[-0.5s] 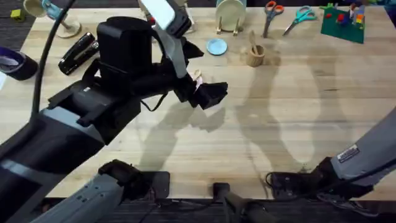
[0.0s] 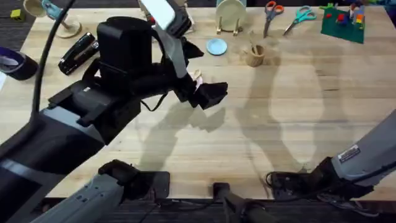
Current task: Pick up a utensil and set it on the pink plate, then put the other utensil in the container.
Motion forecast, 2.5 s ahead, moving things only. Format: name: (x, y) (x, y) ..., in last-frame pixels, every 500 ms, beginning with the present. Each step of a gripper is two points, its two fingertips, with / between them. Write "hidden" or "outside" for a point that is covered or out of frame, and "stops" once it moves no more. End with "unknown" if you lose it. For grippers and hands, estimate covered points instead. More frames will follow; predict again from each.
robot's left gripper: (203, 55)/(224, 81) (203, 56)/(224, 81) (203, 59)/(223, 84) (202, 59)/(223, 84) (191, 44)/(218, 72) (157, 34)/(196, 62)
robot's right gripper: outside outside outside (305, 9)/(331, 12) outside (350, 11)/outside

